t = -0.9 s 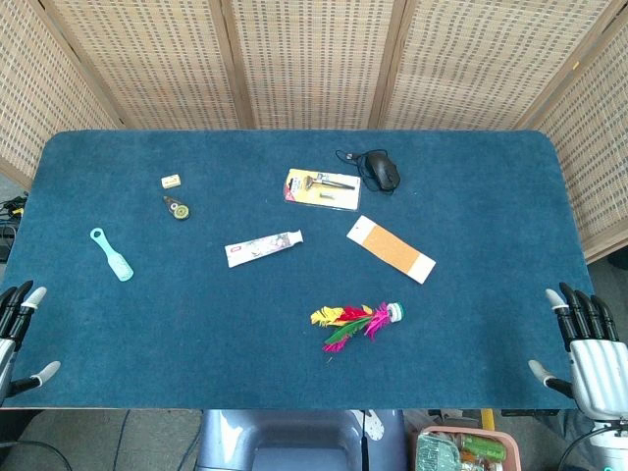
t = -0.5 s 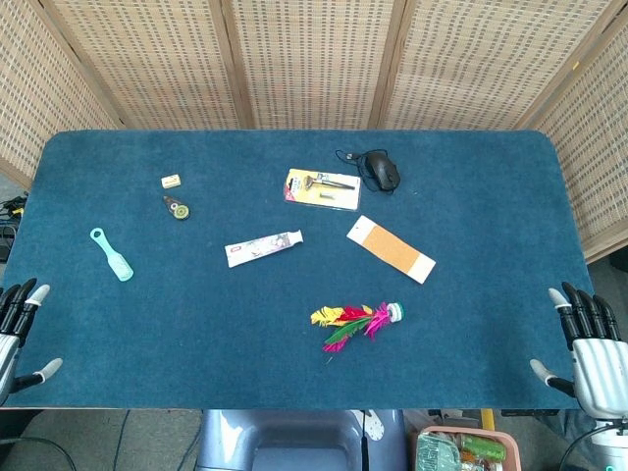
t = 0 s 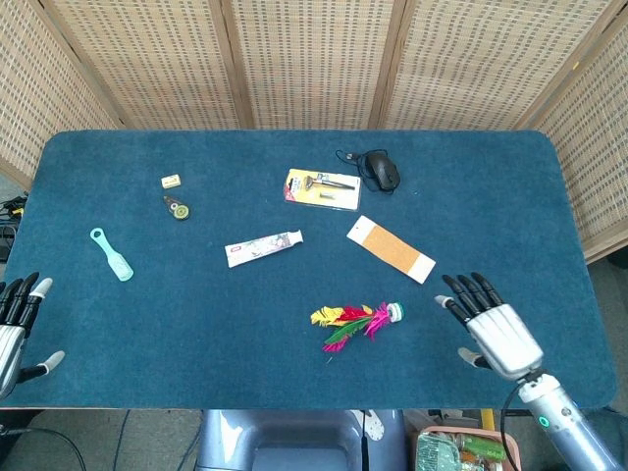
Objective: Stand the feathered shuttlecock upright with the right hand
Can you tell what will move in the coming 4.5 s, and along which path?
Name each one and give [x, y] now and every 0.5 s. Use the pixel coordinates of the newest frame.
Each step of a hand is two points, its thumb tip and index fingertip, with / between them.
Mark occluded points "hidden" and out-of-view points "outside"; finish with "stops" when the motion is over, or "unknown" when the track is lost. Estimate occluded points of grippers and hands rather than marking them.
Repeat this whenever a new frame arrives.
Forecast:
colourful feathered shuttlecock: [357, 320] [357, 320] [357, 320] [357, 320] [355, 321] [345, 322] [331, 336] [325, 337] [344, 328] [344, 328]
right robot hand: [460, 350]/[437, 298] [389, 346]/[364, 313] [361, 345]/[339, 319] [354, 333]/[339, 315] [347, 330]/[336, 317] [339, 329]/[329, 318] [327, 333]/[320, 327] [328, 330]/[323, 326] [355, 321]/[350, 303] [379, 330]/[370, 257]

